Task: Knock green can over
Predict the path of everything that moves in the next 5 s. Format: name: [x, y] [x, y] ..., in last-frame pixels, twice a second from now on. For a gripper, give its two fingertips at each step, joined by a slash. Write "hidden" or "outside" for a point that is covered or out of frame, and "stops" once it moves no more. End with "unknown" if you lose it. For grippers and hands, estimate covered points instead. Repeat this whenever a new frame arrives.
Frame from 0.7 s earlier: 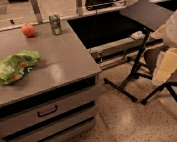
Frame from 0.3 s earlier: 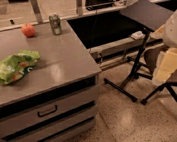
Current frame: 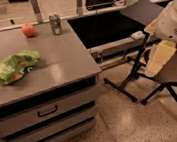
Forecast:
green soda can: [55, 24] [55, 24] [55, 24] [55, 24] [55, 24] [55, 24] [55, 24] [55, 24] [55, 24] [55, 24] [58, 20]
robot gripper: [149, 74]/[145, 30] [118, 52]/[118, 18] [101, 42]/[103, 14] [91, 37]/[95, 14] [82, 32]/[86, 14] [64, 23]/[67, 15] [54, 21]/[57, 15] [48, 22]/[51, 16] [45, 25]/[48, 19] [46, 25]/[49, 20] [50, 21]/[53, 17]

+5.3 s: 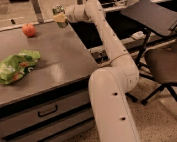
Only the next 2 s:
green soda can: [60, 16] [57, 17] [48, 28] [49, 35] [49, 43]
robot gripper: [54, 18]/[56, 14] [51, 22]/[52, 16] [45, 34]/[45, 26] [48, 40]/[48, 32] [53, 46]/[52, 34]

